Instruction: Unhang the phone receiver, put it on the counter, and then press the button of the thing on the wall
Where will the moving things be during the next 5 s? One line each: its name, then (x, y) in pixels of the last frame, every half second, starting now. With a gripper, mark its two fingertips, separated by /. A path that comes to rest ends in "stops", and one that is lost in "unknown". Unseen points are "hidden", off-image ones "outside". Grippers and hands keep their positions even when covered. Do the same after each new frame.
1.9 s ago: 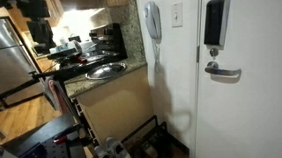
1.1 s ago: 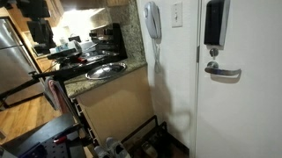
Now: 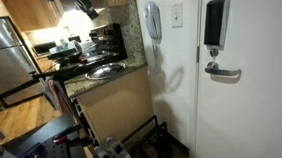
gripper: (98, 16)/(94, 18) (104, 8)/(100, 10) (104, 8)/(100, 10) (108, 2)/(105, 7) outside/(109, 2) outside/(110, 2) outside/(110, 2) outside/(110, 2) outside/(110, 3) outside/(116, 2) outside

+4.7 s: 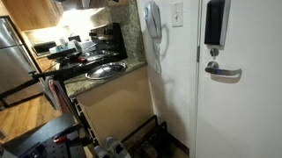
gripper: outside/(118, 1) outside (135, 2)/(129, 7) (138, 9)/(132, 13) (138, 8)/(132, 12) (140, 10)/(133, 14) (144, 12)/(137, 16) (145, 9)/(138, 14) (147, 10)/(139, 14) (149, 12)/(144, 15) (147, 13)/(144, 15)

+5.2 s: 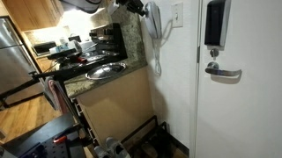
gripper: (145, 13)/(143, 14) (142, 14)/(142, 14) (140, 14)/(138, 16) (139, 17)/(133, 21) (144, 20)/(137, 25) (149, 19)/(141, 24) (149, 18)/(141, 23) (150, 18)/(142, 23) (151, 19)/(143, 23) (152, 20)/(145, 24) (153, 21)/(148, 23)

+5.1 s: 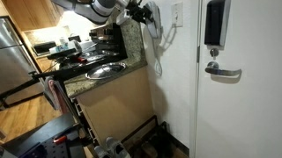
white phone receiver: (150, 21) (147, 22) (144, 23) (140, 24) (137, 24) (134, 24) (129, 26) (125, 27) (121, 29) (119, 32) (117, 36)
gripper: (153, 21)/(148, 23) (153, 20)/(147, 23) (149, 22)/(144, 25) (142, 23)/(137, 27) (137, 23)/(132, 26) (137, 24)/(132, 27) (132, 26)/(127, 30) (127, 25)/(122, 30) (124, 27)/(119, 32) (122, 28)/(118, 33) (122, 31)/(117, 36)

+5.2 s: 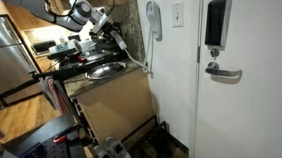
white phone receiver: (116, 37) (116, 44) (117, 48) (117, 51) (115, 55) (115, 59) (115, 63) stops
gripper: (121, 35)/(116, 40) (120, 43)/(115, 48) (121, 46)/(116, 51) (121, 50)/(116, 54) (120, 56)/(114, 60) (117, 57)/(112, 61) (116, 61)/(111, 65) (116, 60)/(109, 64) (115, 55)/(108, 60) (116, 46)/(109, 54) (116, 48)/(109, 57)

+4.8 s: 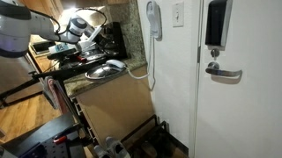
gripper: (115, 46)/(109, 54) (115, 52)/(109, 61) (114, 53)/(107, 62) (113, 52)/(107, 61) (115, 46)/(109, 55) (117, 47)/(111, 56) (117, 52)/(111, 60) (112, 56)/(105, 64) (103, 62)/(98, 70) (102, 58)/(97, 68) (103, 34)/(98, 46)

